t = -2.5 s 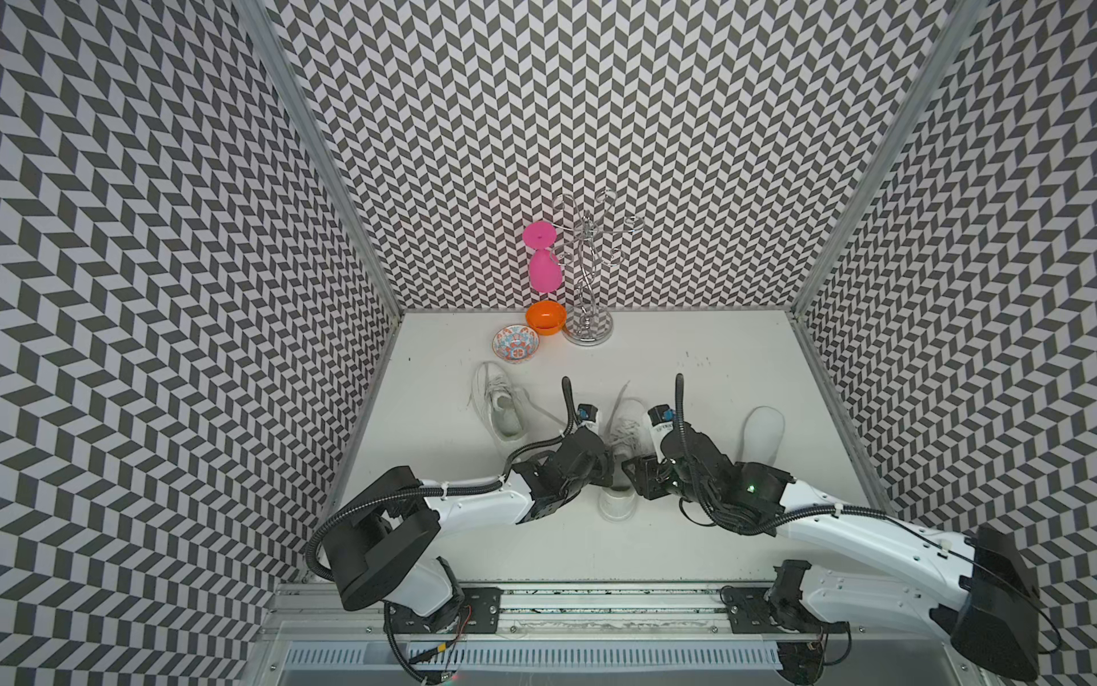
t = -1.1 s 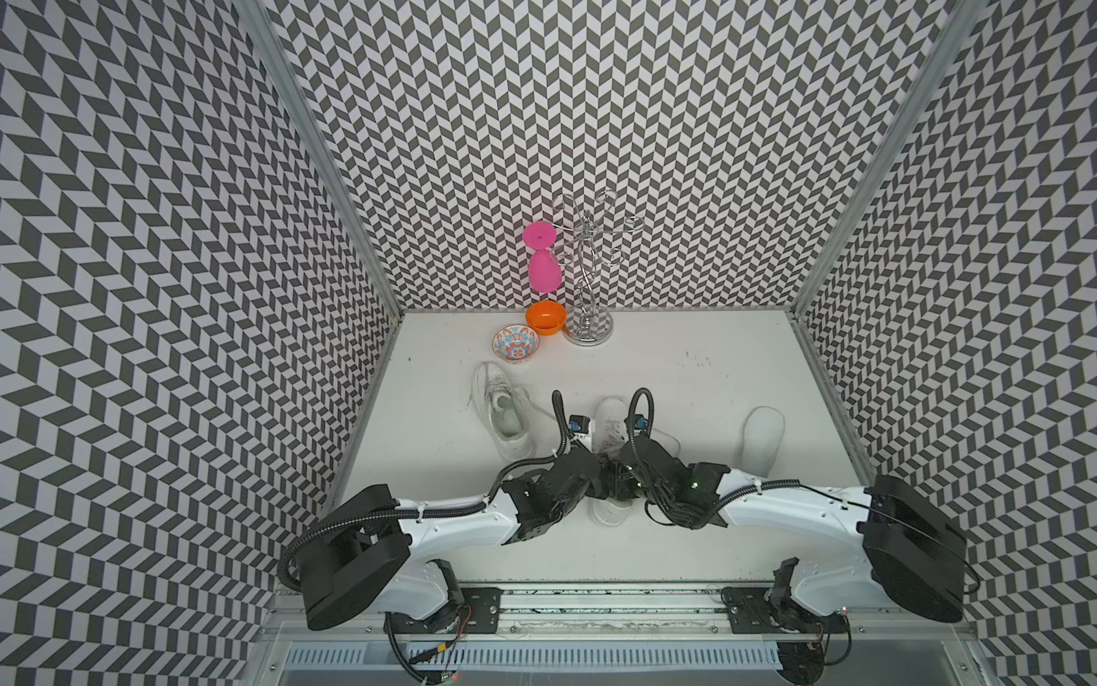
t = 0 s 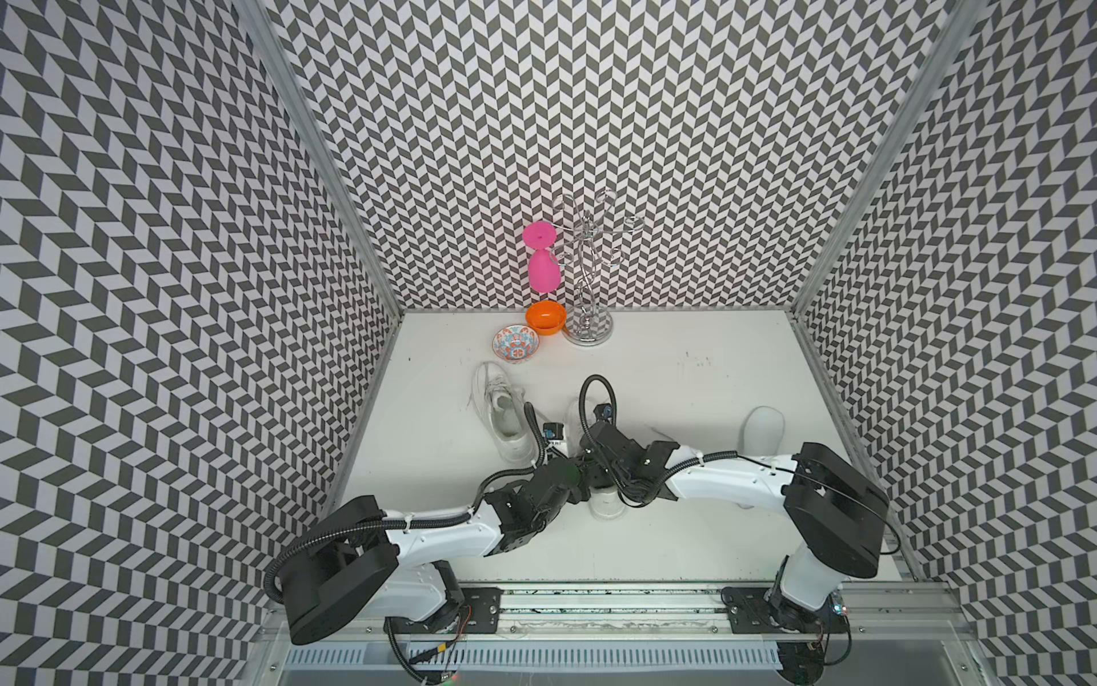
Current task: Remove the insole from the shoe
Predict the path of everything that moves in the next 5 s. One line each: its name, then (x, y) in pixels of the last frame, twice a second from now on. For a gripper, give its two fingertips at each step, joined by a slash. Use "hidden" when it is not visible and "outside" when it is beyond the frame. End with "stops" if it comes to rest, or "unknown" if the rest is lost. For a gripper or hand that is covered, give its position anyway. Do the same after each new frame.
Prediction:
white sneaker: (595, 458) (598, 458) (613, 458) (624, 458) (623, 455) (623, 456) (630, 455) (639, 453) (633, 454) (623, 455) (610, 455)
robot's left gripper: (585, 461)/(588, 461) (589, 462)/(592, 462) (598, 457)/(601, 457) (609, 456)/(612, 457) (607, 455)/(610, 456) (608, 454)/(611, 455) (610, 452)/(613, 452) (616, 447)/(619, 447) (614, 447)/(617, 448) (594, 452)/(597, 453) (590, 455)/(593, 455)
robot's right gripper: (589, 461)/(606, 458) (594, 461)/(600, 460) (605, 457)/(607, 456) (616, 456)/(617, 456) (614, 453)/(615, 453) (616, 453)/(617, 453) (617, 455)/(618, 455) (627, 451)/(628, 451) (621, 454)/(622, 454) (603, 468)/(610, 467) (591, 467)/(605, 465)

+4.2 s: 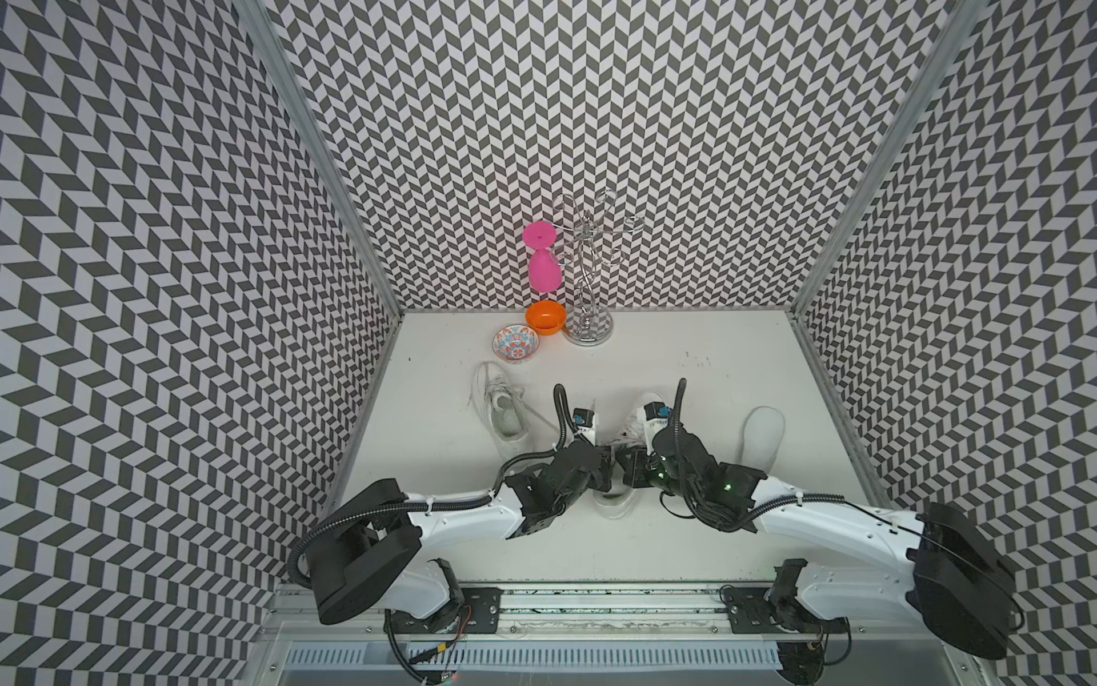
white sneaker: (631, 454) (618, 455) (605, 456) (591, 456) (591, 456) (595, 458) (608, 456) (623, 454) (638, 453) (620, 446) (601, 428)
robot's left gripper: (605, 447)/(609, 448) (595, 453)/(598, 453) (588, 455)/(591, 456) (580, 456)/(583, 457) (579, 457)/(582, 457) (582, 458)/(585, 459) (591, 456)/(594, 456) (599, 452)/(602, 453) (617, 451)/(620, 452) (599, 441)/(603, 442) (582, 427)/(585, 427)
robot's right gripper: (615, 457)/(616, 457) (596, 469)/(606, 468) (589, 467)/(603, 465) (582, 468)/(597, 465) (585, 468)/(598, 465) (591, 466)/(592, 466) (606, 462)/(607, 462) (616, 459)/(617, 459) (626, 455)/(627, 455) (630, 449)/(631, 449) (637, 433)/(638, 433)

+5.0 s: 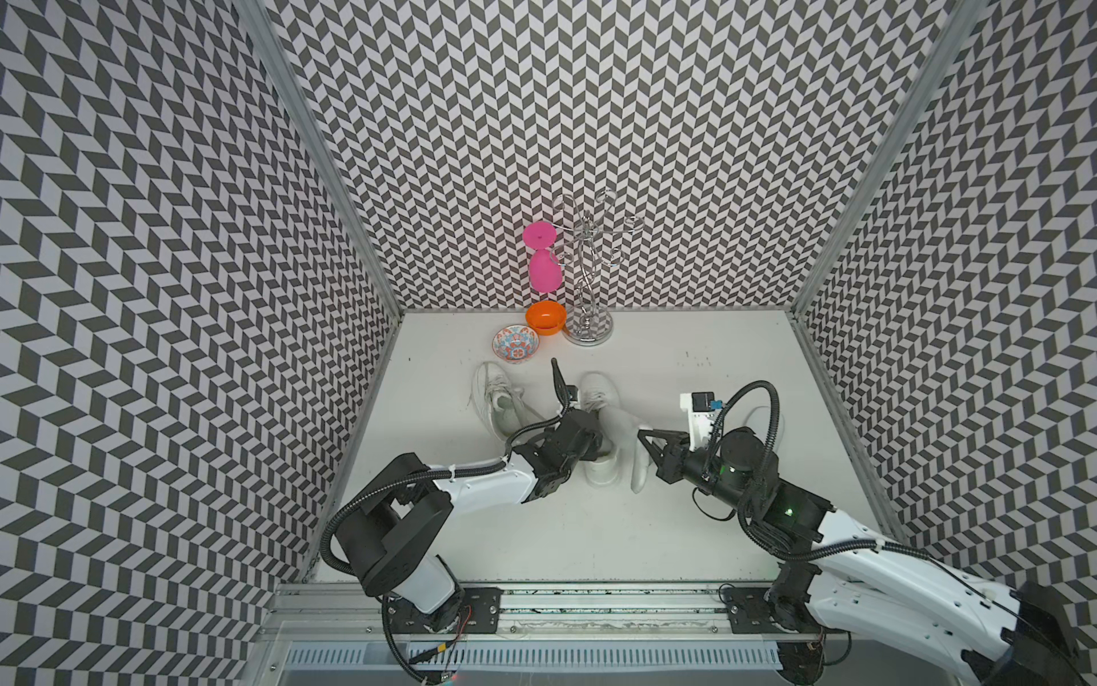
white sneaker: (600, 427) (584, 416) (567, 404) (555, 396) stops
white insole: (633, 448) (665, 428) (698, 407) (740, 394) (792, 417) (801, 445) (781, 456) (766, 453) stops
white insole: (758, 454) (758, 454) (758, 454) (758, 454) (758, 454) (757, 454) (748, 451) (726, 445) stops
robot's left gripper: (580, 426)/(583, 426) (563, 403)/(566, 403) (542, 389)/(545, 389) (545, 386)/(568, 383) (528, 419)/(560, 417) (511, 417)/(544, 413) (502, 417)/(536, 412) (492, 417)/(527, 410) (442, 420)/(483, 396) (405, 422)/(447, 403) (437, 402)/(480, 400)
robot's right gripper: (640, 432)/(641, 431) (662, 421)/(663, 421) (688, 416)/(689, 416) (729, 409)/(730, 409) (782, 422)/(783, 423) (789, 445)/(790, 446) (768, 454)/(769, 455) (758, 445)/(766, 450) (756, 397)/(798, 420) (746, 389)/(790, 404) (724, 391)/(766, 392)

